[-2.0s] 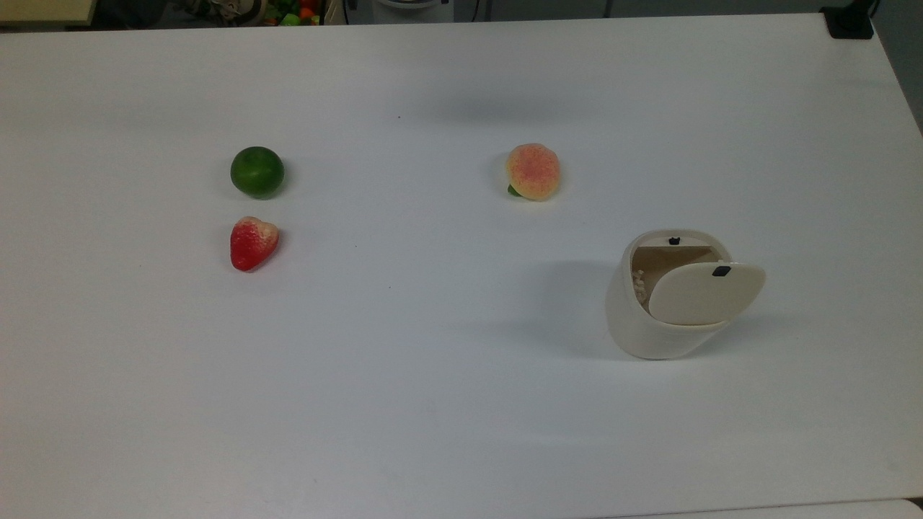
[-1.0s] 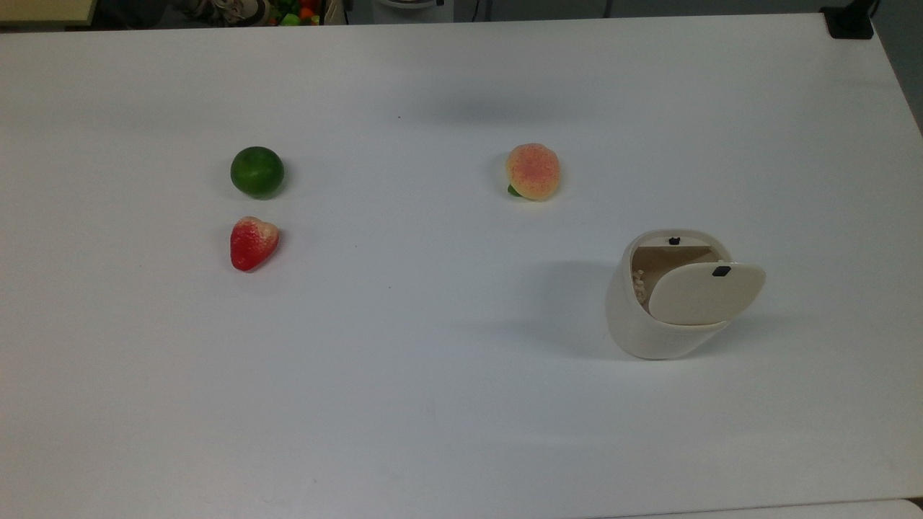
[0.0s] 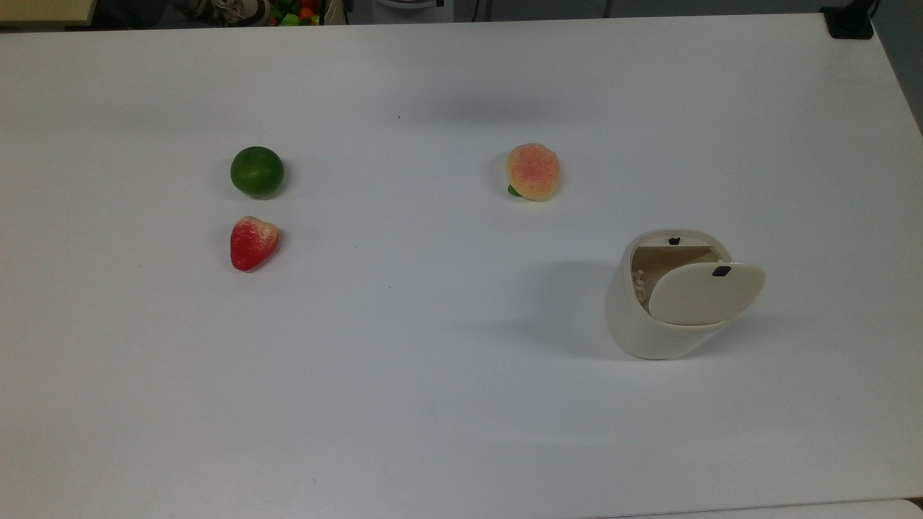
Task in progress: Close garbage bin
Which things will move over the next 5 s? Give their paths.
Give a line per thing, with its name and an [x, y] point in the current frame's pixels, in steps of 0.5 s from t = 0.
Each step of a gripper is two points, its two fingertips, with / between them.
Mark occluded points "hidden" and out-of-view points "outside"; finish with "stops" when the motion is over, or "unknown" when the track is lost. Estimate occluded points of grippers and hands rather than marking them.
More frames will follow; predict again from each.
gripper: [357, 9]/[439, 5] [366, 14]/[445, 9] [404, 34]/[423, 33] [438, 43]/[439, 43] [504, 53]/[505, 53] [592, 117]/[593, 116] [669, 181]/[670, 181] [698, 229]/[698, 229] [698, 269]/[699, 269] [694, 287]/[695, 287] [692, 294]/[692, 294]

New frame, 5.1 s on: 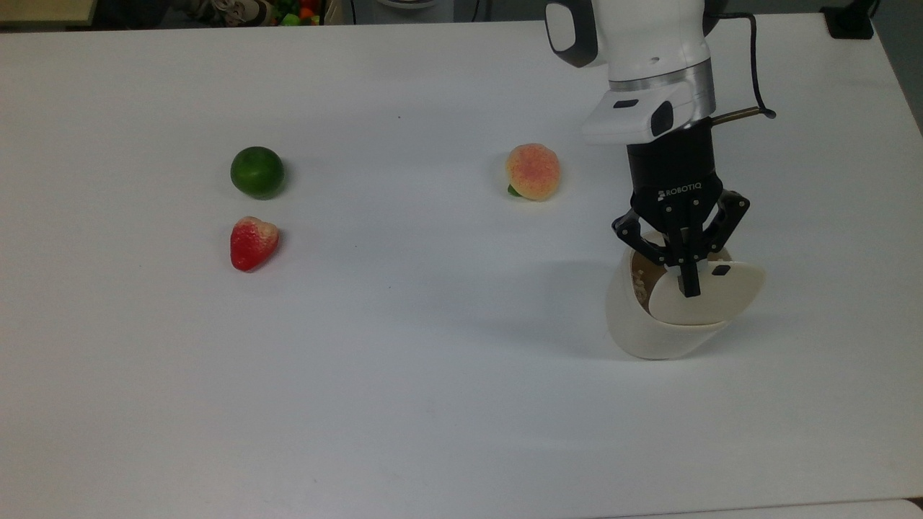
white garbage bin lid: [705, 293] [705, 290] [701, 281] [691, 278] [683, 278] stops
gripper: [691, 295]/[692, 295] [691, 293]/[692, 293] [687, 277]/[687, 277] [682, 273]/[683, 273] [686, 261]/[687, 261] [692, 257]/[693, 257] [688, 257]/[689, 257] [688, 257]/[689, 256] [677, 248]/[678, 247] [624, 197]/[625, 196] [544, 104]/[545, 104]

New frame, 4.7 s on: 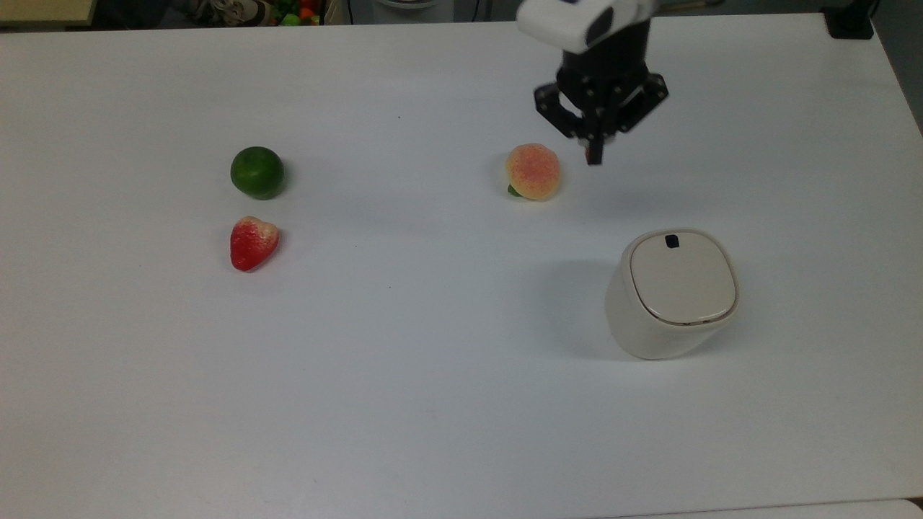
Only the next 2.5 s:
gripper: [594, 161]/[595, 161] [520, 71]/[521, 71] [475, 38]/[475, 38] [394, 31]/[424, 29] [318, 22]/[400, 18] [310, 19]/[391, 14]

